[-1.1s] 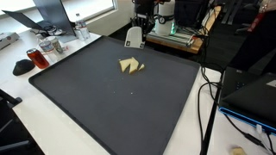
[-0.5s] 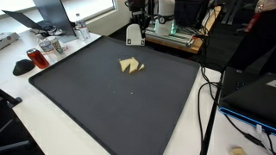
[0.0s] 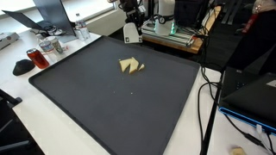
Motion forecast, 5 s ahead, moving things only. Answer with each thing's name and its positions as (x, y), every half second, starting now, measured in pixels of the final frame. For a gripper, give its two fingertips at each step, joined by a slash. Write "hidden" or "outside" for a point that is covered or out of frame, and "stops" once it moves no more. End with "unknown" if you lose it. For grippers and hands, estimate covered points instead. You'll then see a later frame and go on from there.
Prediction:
white scraper with markers: (132, 34) (125, 33) (116, 35) (110, 38) (107, 45) (106, 51) (105, 52) (107, 48) (109, 43) (113, 36) (118, 29)
gripper: (140, 35)/(140, 35) (132, 35)/(133, 34) (124, 37)/(125, 37) (117, 40)/(118, 39) (116, 47)/(117, 47) (115, 51)/(115, 51) (113, 51)/(113, 51) (115, 47)/(116, 47) (117, 42)/(117, 42) (123, 37)/(123, 38) (127, 31)/(127, 31)

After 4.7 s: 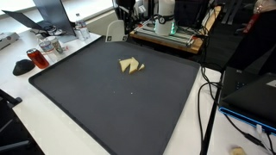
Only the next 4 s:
white scraper with markers: (116, 32) (119, 27) (125, 29) (129, 34) (130, 35) (130, 34) (130, 37) (125, 33) (118, 25)
gripper: (125, 33)/(126, 34) (128, 30)/(129, 30) (133, 33)/(134, 33) (137, 37)/(137, 38) (137, 39)/(138, 39) (137, 37)/(137, 37) (137, 37)/(137, 37) (133, 34)/(133, 34) (120, 18)/(121, 18)

